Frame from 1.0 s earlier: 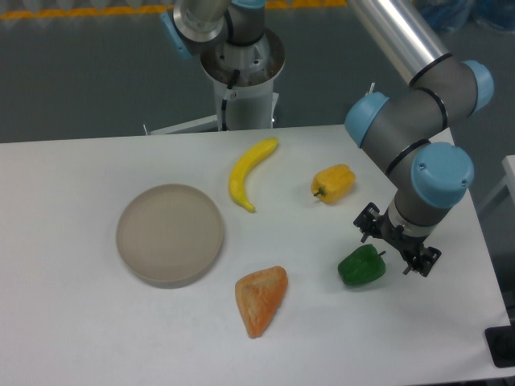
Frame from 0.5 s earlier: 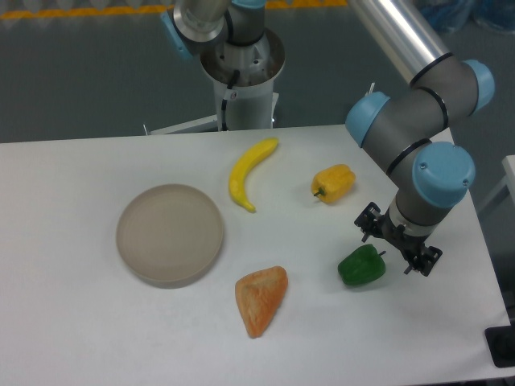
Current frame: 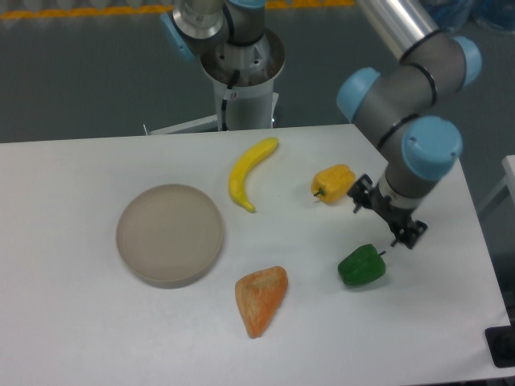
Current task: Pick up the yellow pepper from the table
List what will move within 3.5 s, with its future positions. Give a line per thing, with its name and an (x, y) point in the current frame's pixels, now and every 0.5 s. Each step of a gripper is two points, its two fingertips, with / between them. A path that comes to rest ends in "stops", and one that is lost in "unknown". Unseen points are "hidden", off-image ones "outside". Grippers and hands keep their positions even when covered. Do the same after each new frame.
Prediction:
yellow bell pepper: (334, 183) (334, 183) (334, 183) (334, 183) (337, 184) (346, 186) (373, 214) (375, 244)
gripper: (393, 240)/(359, 209) (353, 203)/(325, 173) (343, 189)/(318, 159) (343, 194)/(318, 166) (337, 196)/(318, 174) (350, 191)/(341, 182) (383, 220)/(375, 213) (383, 250)/(374, 243)

